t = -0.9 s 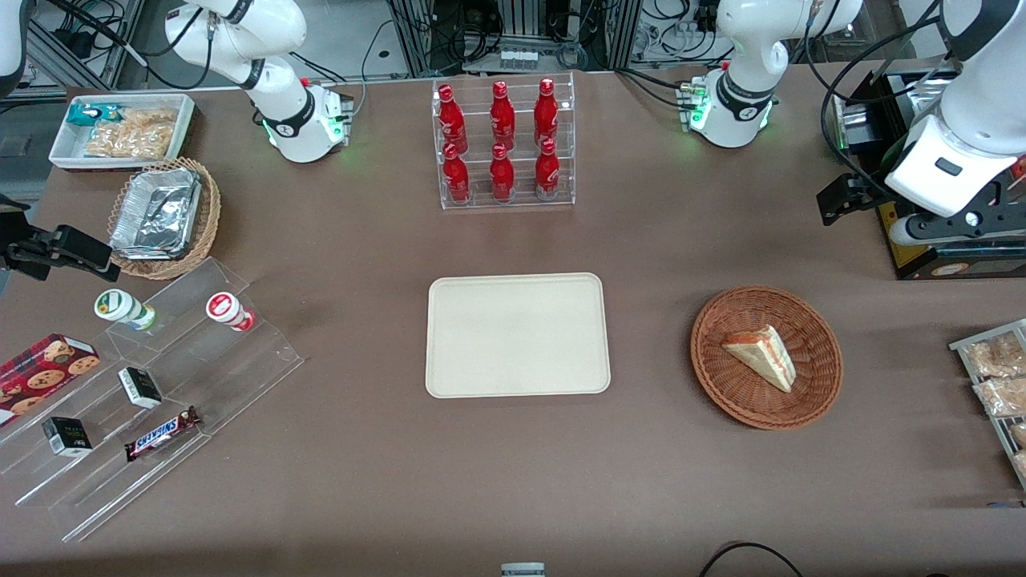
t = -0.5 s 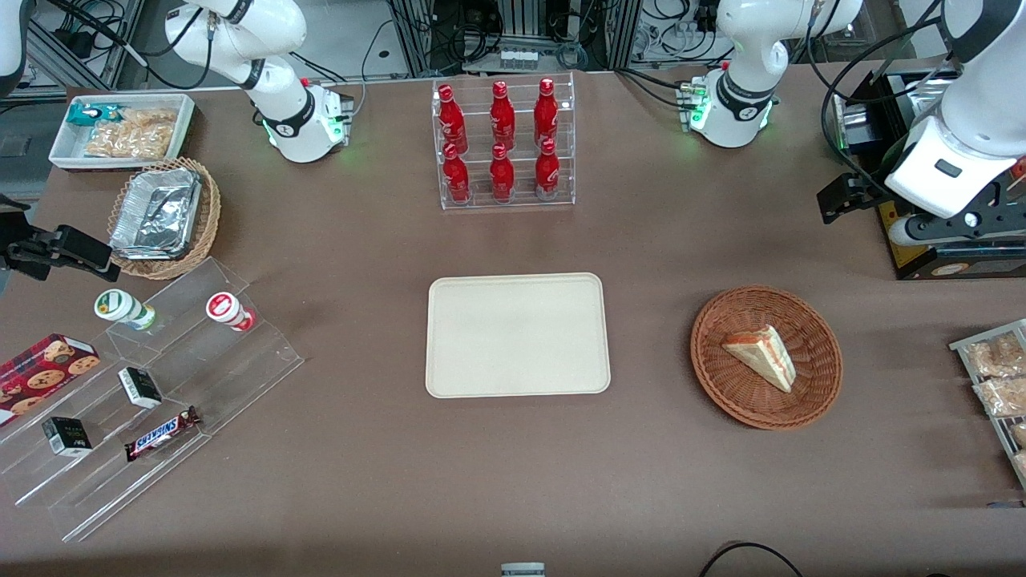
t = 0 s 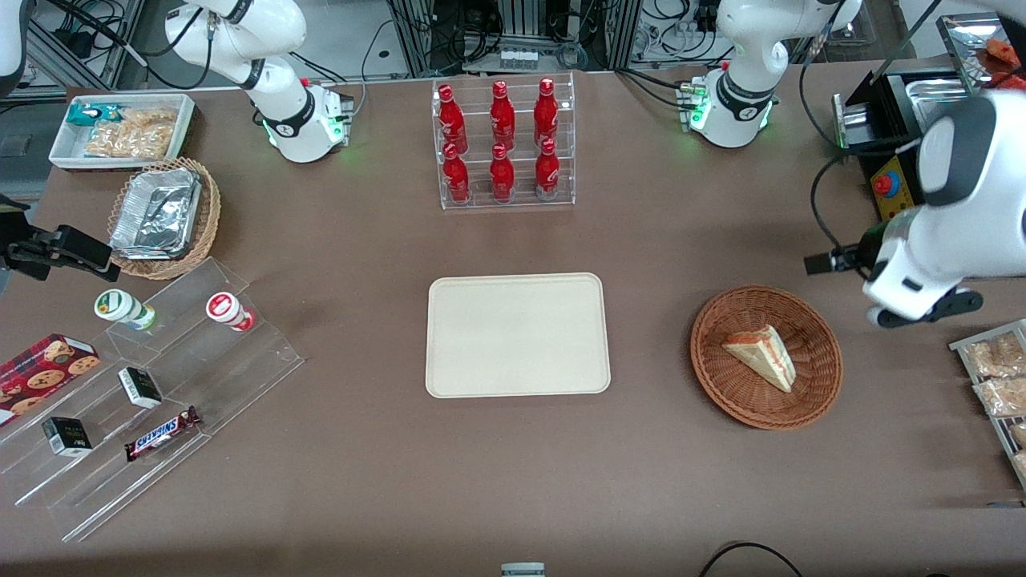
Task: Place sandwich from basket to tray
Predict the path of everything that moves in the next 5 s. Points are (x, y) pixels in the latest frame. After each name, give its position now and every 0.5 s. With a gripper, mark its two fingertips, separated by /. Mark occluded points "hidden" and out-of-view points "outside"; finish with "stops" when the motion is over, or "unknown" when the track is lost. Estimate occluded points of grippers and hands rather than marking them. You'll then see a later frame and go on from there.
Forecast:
wedge sandwich: (763, 356) (763, 356) (763, 356) (764, 354) (763, 355) (759, 360) (699, 354) (602, 339) (530, 330) (519, 336) (515, 339)
gripper: (811, 266)/(867, 253) (776, 328)/(813, 301) (767, 346)/(798, 315) (765, 362)/(792, 328) (758, 365)/(783, 330) (742, 364)/(764, 335) (730, 353)/(741, 342) (614, 317)/(623, 314) (512, 302)/(519, 301) (511, 317)/(519, 315) (502, 325)/(533, 320)

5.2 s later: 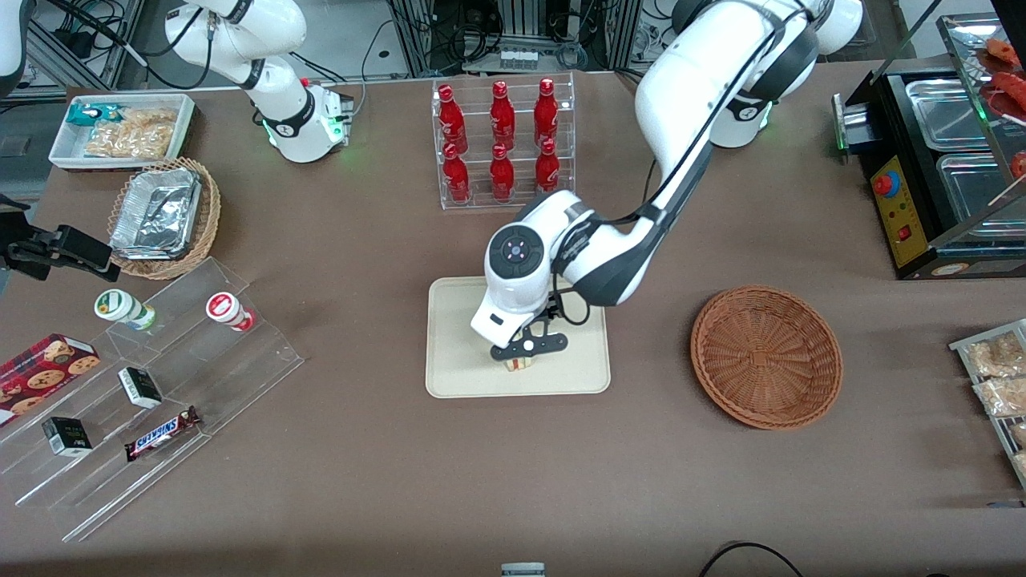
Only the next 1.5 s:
gripper: (501, 329)/(546, 321) (617, 299)/(674, 288) (791, 242)/(857, 232) (830, 197)/(898, 186)

